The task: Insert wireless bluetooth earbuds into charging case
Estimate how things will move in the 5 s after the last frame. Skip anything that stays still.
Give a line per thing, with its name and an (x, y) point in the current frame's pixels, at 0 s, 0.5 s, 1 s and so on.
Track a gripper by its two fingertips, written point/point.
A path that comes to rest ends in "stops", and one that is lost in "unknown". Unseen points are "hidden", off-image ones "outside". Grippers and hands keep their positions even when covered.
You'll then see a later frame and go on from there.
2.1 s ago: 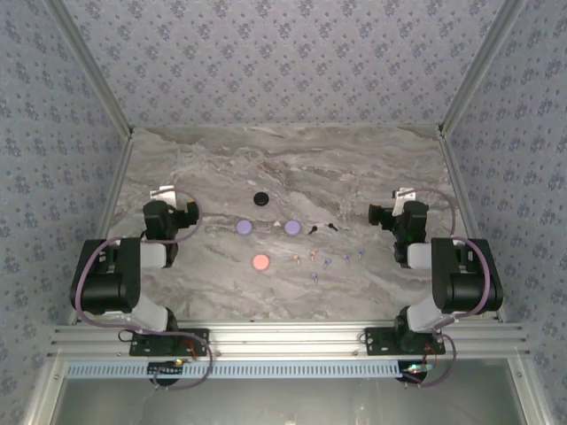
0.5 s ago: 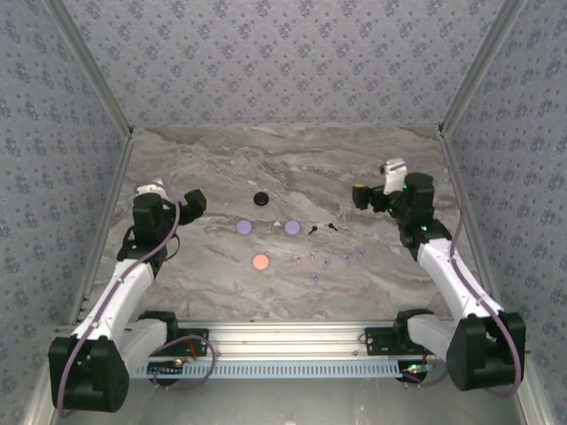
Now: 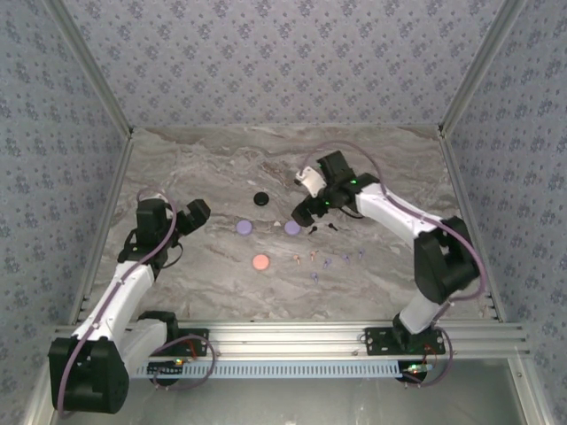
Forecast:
round purple charging case: (292, 228) (292, 228) hidden hidden hidden (294, 217) (292, 217) (291, 214) (290, 211) (288, 210) (286, 208)
robot's left gripper: (181, 220)/(204, 204) (181, 220)/(204, 205) (181, 220)/(204, 205) (181, 222)/(204, 207) (204, 212)/(224, 203) (255, 210)/(266, 210) (285, 214)/(294, 216) (292, 217)/(297, 218) (292, 215)/(294, 216) (282, 209)/(284, 212) (284, 209)/(286, 213)
robot's right gripper: (295, 215)/(314, 194) (283, 235)/(303, 215) (285, 237)/(300, 223) (285, 235)/(296, 225) (291, 228)/(300, 216) (292, 223)/(299, 208) (289, 225)/(296, 210) (289, 225)/(296, 210) (291, 232)/(306, 202) (307, 220)/(323, 194) (295, 213)/(307, 191)

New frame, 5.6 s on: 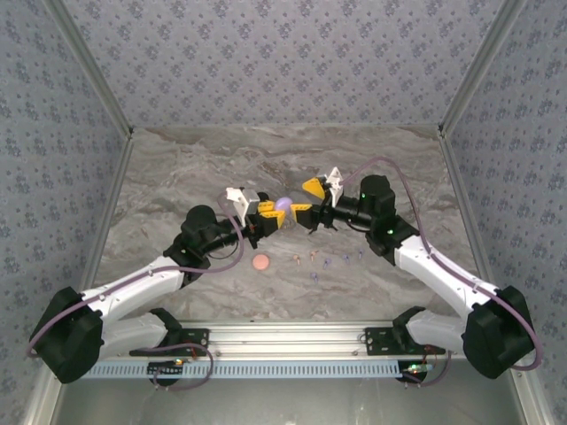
round purple charging case: (283, 206) (281, 208) (278, 209) (275, 209) (275, 210) (275, 210) (275, 210) (279, 213) (290, 209) (298, 206) (298, 206)
robot's left gripper: (283, 208)/(285, 212) (285, 212)/(287, 216) (278, 213)/(280, 217) (274, 213)/(277, 217) (274, 214)/(277, 218) (274, 214)/(276, 218) (273, 214)/(276, 218) (276, 217)/(279, 221) (293, 210)/(295, 215) (298, 211)/(301, 216) (299, 212)/(302, 217)
robot's right gripper: (291, 207)/(303, 187) (292, 200)/(305, 181) (326, 200)/(342, 191) (343, 247)/(360, 246) (339, 256)/(352, 254) (337, 259)/(348, 257) (340, 258)/(347, 257) (336, 236)/(342, 235) (313, 201)/(318, 199) (295, 204)/(300, 202) (294, 202)/(298, 199)

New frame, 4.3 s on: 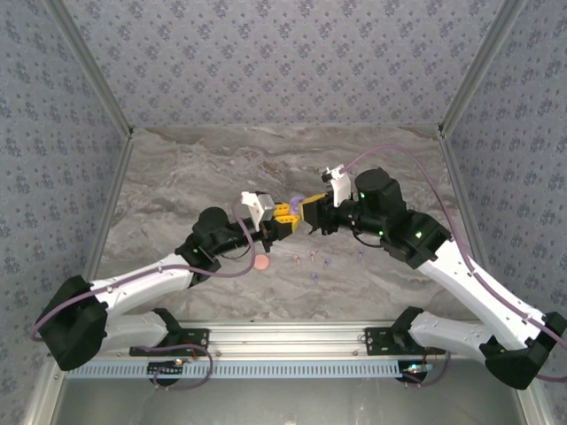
robot's right gripper: (298, 206)/(303, 204) (295, 201)/(299, 198) (295, 203)/(299, 200) (292, 204)/(297, 201) (293, 206)/(298, 203) (291, 208)/(299, 204) (310, 200)/(322, 194) (357, 238)/(369, 240) (357, 250)/(368, 251) (355, 251)/(365, 252) (357, 251)/(363, 252)

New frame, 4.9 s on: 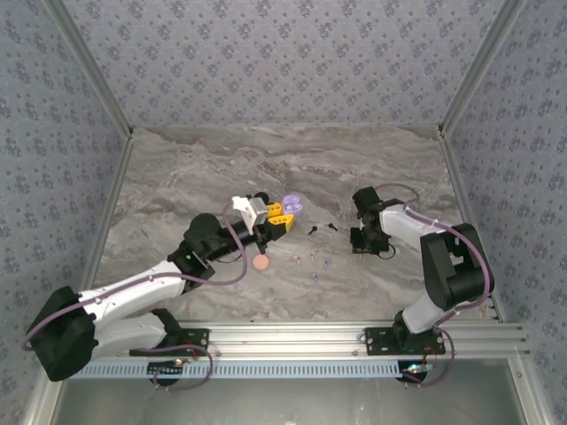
round purple charging case: (291, 205) (292, 206) (296, 208) (299, 209) (299, 208) (299, 208) (299, 208) (298, 204) (297, 198) (296, 192) (296, 189)
purple earbud: (289, 208) (290, 209) (293, 211) (296, 212) (296, 211) (296, 211) (296, 211) (295, 207) (294, 200) (294, 194) (294, 191)
purple earbud: (361, 254) hidden hidden hidden hidden hidden hidden hidden hidden (302, 187) (302, 188)
robot's left gripper: (291, 210)/(293, 214) (291, 210)/(294, 215) (295, 212)/(298, 216) (298, 213)/(300, 218) (298, 212)/(301, 216) (298, 212)/(301, 216) (298, 211)/(301, 216) (299, 212)/(301, 216) (298, 208)/(300, 212) (295, 198)/(298, 203) (296, 194)/(299, 199)
robot's right gripper: (357, 251)/(363, 252) (349, 227)/(355, 227) (325, 200)/(332, 199) (305, 201)/(311, 199) (303, 198)/(309, 197) (300, 199)/(306, 197) (299, 201)/(305, 199) (298, 202)/(308, 200) (324, 184)/(341, 181) (318, 186)/(330, 182) (306, 182)/(317, 176)

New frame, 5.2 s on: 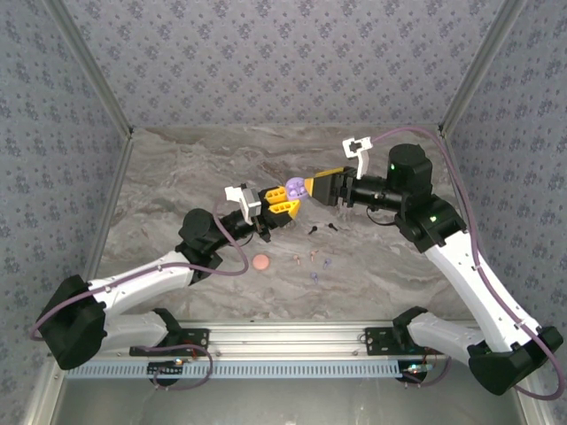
round purple charging case: (297, 189) (297, 189) (298, 192) (299, 195) (301, 195) (301, 191) hidden hidden (306, 204) (306, 204) hidden
robot's left gripper: (297, 194)/(299, 200) (297, 195)/(299, 200) (299, 195)/(301, 200) (303, 197)/(305, 202) (295, 195)/(298, 198) (304, 193)/(307, 194) (309, 201)/(313, 201) (298, 200)/(312, 199) (259, 180)/(283, 182) (184, 207)/(211, 196) (169, 215)/(191, 200)
robot's right gripper: (305, 183)/(315, 178) (305, 182)/(315, 175) (292, 191)/(299, 184) (300, 197)/(307, 186) (339, 188)/(362, 184) (354, 199)/(377, 198) (358, 203)/(382, 203) (358, 205)/(384, 205) (348, 206)/(380, 206) (312, 215)/(341, 204) (253, 229)/(271, 208)

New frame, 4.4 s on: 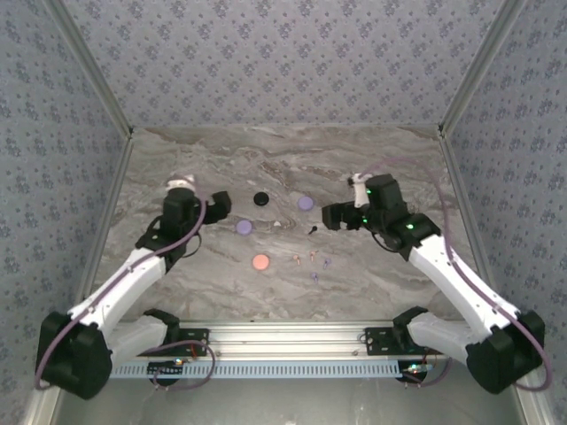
round purple charging case: (244, 228) hidden hidden hidden hidden hidden hidden (257, 211) (263, 211) (264, 209) (265, 206)
robot's left gripper: (195, 202)/(224, 194) (170, 213)/(193, 198) (168, 219)/(190, 203) (169, 220)/(191, 204) (172, 220)/(193, 204) (174, 220)/(194, 204) (178, 218)/(198, 204) (216, 213)/(232, 206) (248, 208)/(259, 207) (263, 210)/(268, 211) (265, 208)/(268, 209)
robot's right gripper: (324, 211)/(353, 205) (259, 223)/(280, 202) (241, 238)/(255, 217) (241, 241)/(251, 225) (240, 240)/(249, 226) (240, 239)/(249, 225) (243, 233)/(249, 223) (259, 220)/(266, 208) (262, 220)/(269, 208) (260, 219)/(268, 206) (264, 225)/(278, 199)

